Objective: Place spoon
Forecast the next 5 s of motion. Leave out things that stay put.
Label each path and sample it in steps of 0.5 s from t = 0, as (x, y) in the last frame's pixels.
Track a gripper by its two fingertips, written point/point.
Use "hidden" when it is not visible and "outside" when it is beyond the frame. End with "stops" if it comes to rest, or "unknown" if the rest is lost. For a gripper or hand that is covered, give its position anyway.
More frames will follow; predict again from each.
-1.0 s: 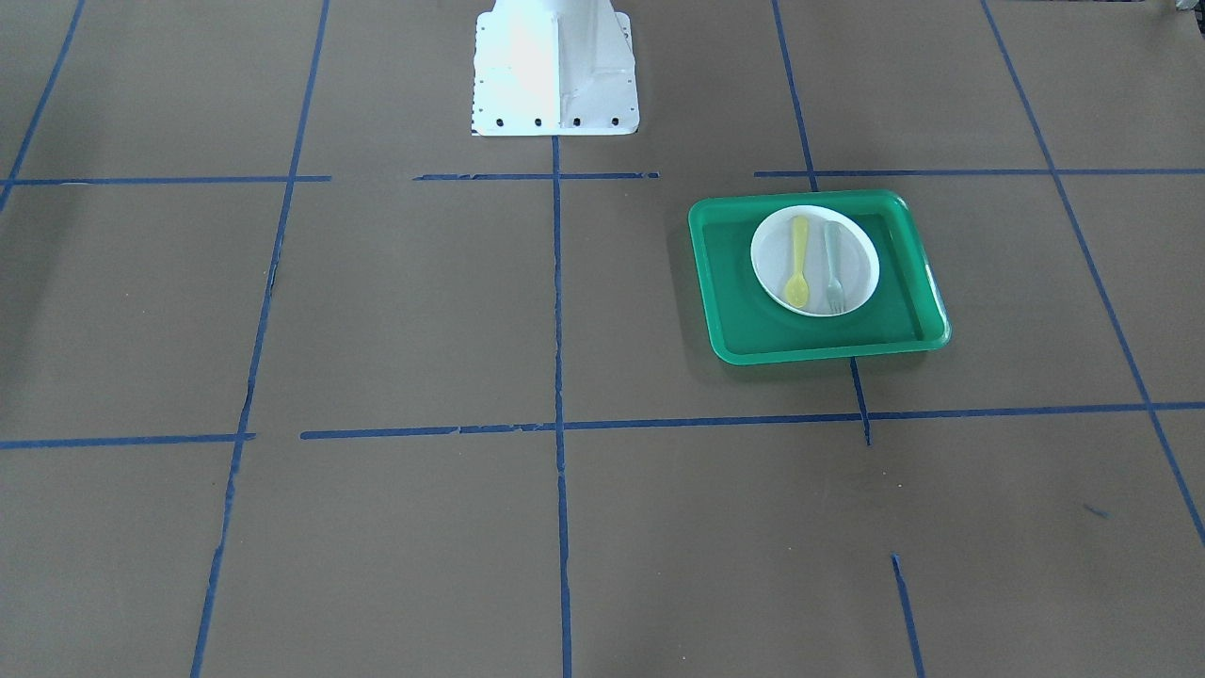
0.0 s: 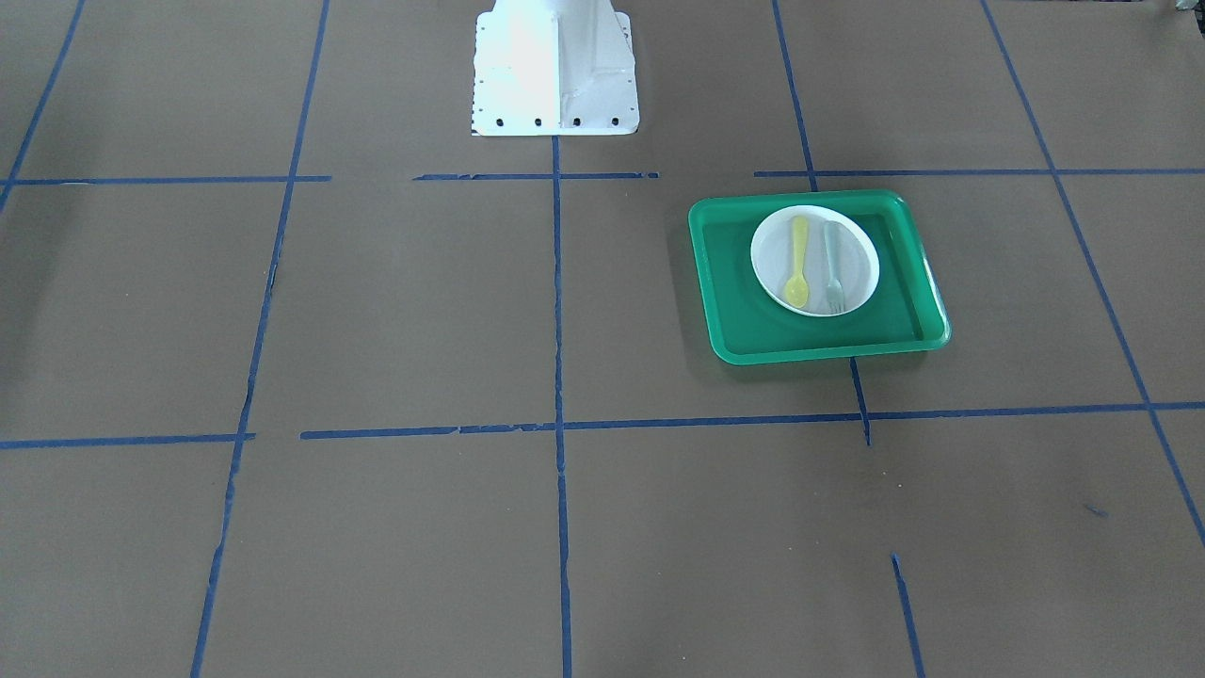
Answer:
yellow plastic spoon: (796, 266) (796, 266) (796, 266) (796, 266) (796, 266) (796, 266) (796, 266) (792, 264) (779, 258) (766, 252) (748, 269)
robot's left gripper: outside outside/(1155, 273) (994, 297)/(930, 291) (848, 269)/(790, 267) (818, 263)/(766, 258) (825, 266)/(775, 258) (821, 267)/(777, 260) (803, 266)/(792, 265) (802, 265)/(792, 264) (770, 250)/(760, 248) (733, 272)/(723, 272)

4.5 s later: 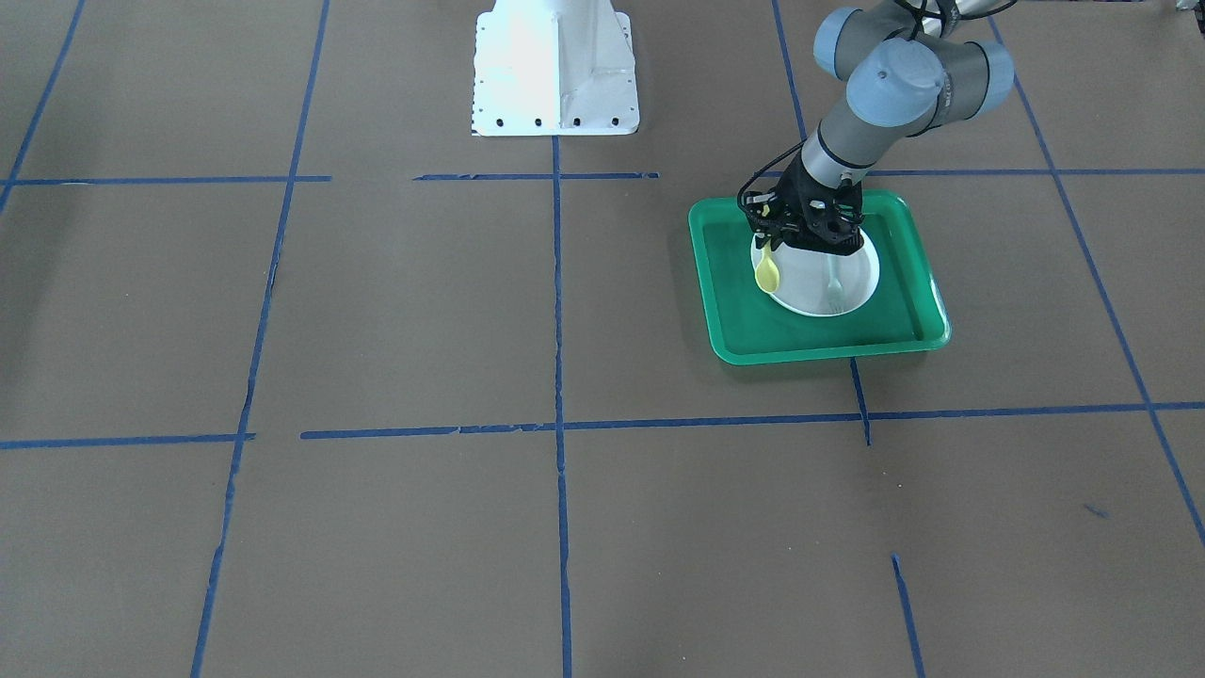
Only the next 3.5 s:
yellow plastic spoon: (766, 252) (748, 269) (729, 286) stops
robot's left gripper: (770, 250)/(760, 248) (733, 272)/(723, 272) (734, 283)/(723, 284) (785, 295)/(744, 297) (987, 308)/(935, 307) outside/(1179, 270) outside outside

